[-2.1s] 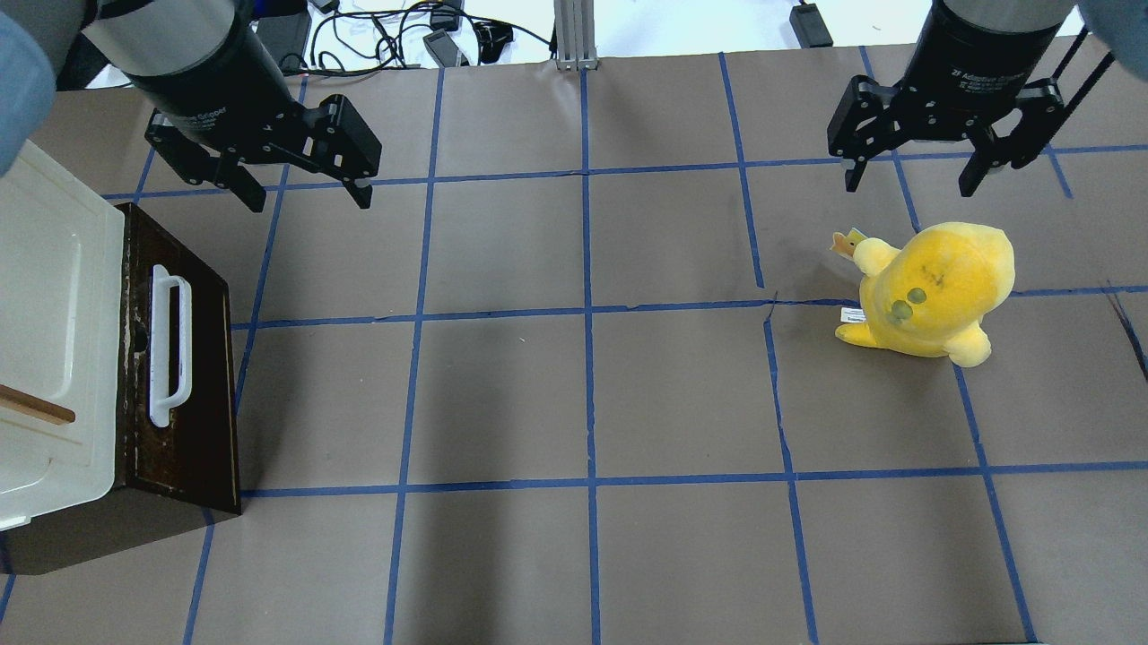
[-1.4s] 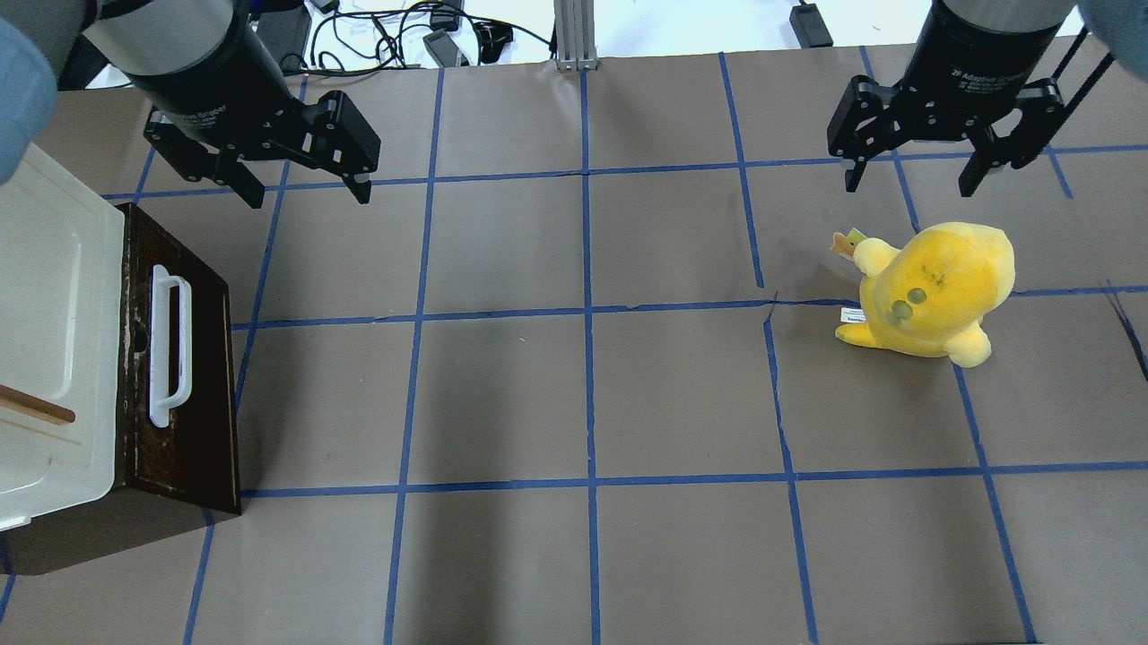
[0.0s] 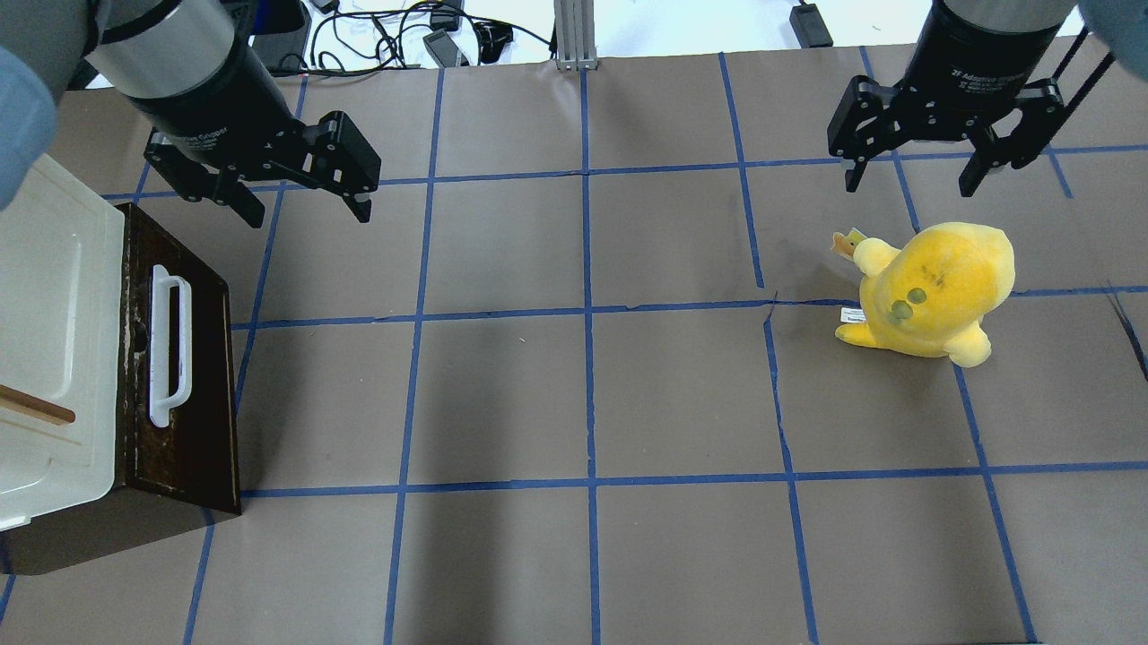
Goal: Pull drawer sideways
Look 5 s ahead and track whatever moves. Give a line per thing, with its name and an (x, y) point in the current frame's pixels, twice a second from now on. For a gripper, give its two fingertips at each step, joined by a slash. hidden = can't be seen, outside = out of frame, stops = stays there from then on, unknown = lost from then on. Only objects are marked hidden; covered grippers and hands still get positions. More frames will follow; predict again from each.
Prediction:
robot's left gripper: (267, 222)/(364, 215) (286, 243)/(379, 234) (276, 330)/(363, 341) (208, 381)/(283, 415) (203, 349)/(258, 395) (194, 315)/(241, 363) (190, 299)/(233, 348) (167, 306)/(211, 355) (163, 316)/(193, 350) (162, 323)/(182, 346) (166, 328)/(180, 343)

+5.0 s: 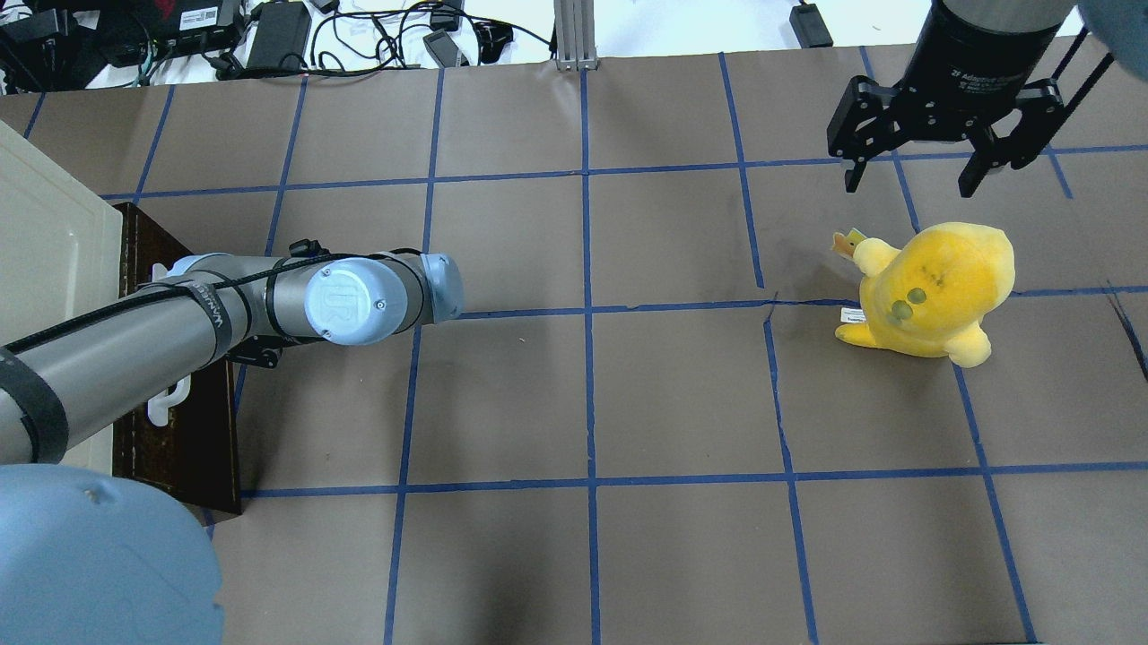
brown wooden drawer with white handle: (100, 353) (107, 351) (123, 347) (138, 346) (153, 345) (162, 344) (164, 340) (167, 340) (170, 342) stops
robot's left gripper: (166, 328)/(179, 343) (174, 327)/(186, 342) (191, 321)/(203, 337) (208, 315)/(219, 330) (224, 312)/(234, 328) (234, 311)/(243, 328) (237, 305)/(247, 321) (234, 303)/(244, 319) (240, 307)/(250, 323) (248, 304)/(257, 320) (250, 303)/(259, 319)

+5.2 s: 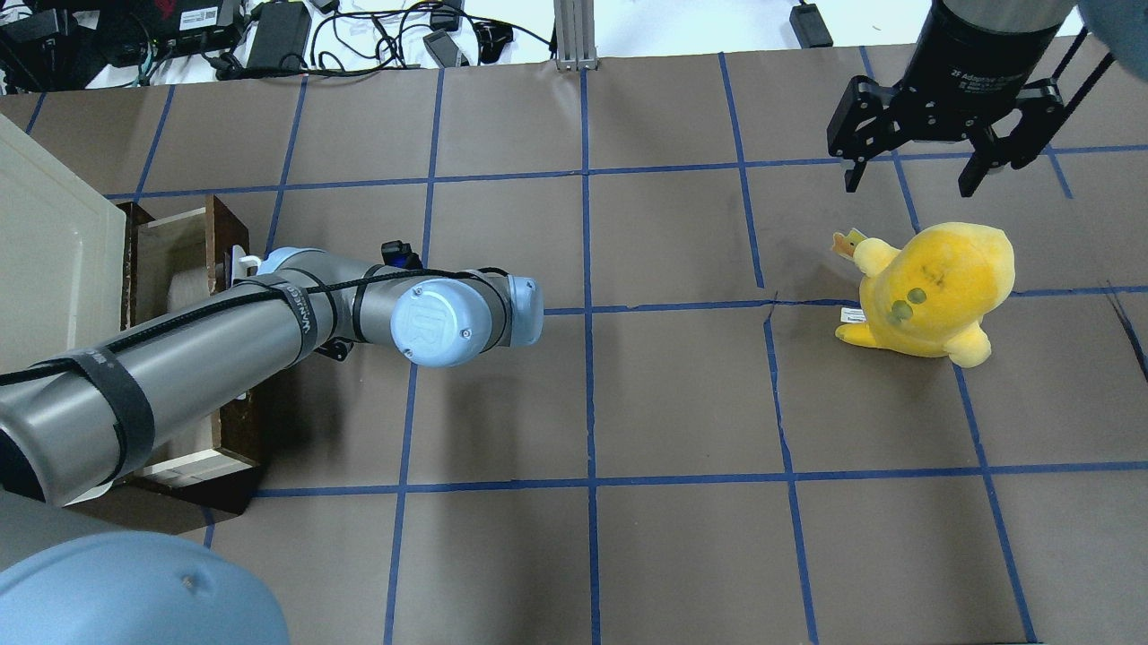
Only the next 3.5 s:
robot's left gripper: (250, 302)/(259, 319) (252, 299)/(261, 316) (255, 294)/(264, 311) (262, 296)/(270, 313) (262, 287)/(280, 320) (287, 269)/(338, 319) (309, 262)/(398, 287) (281, 279)/(386, 283)

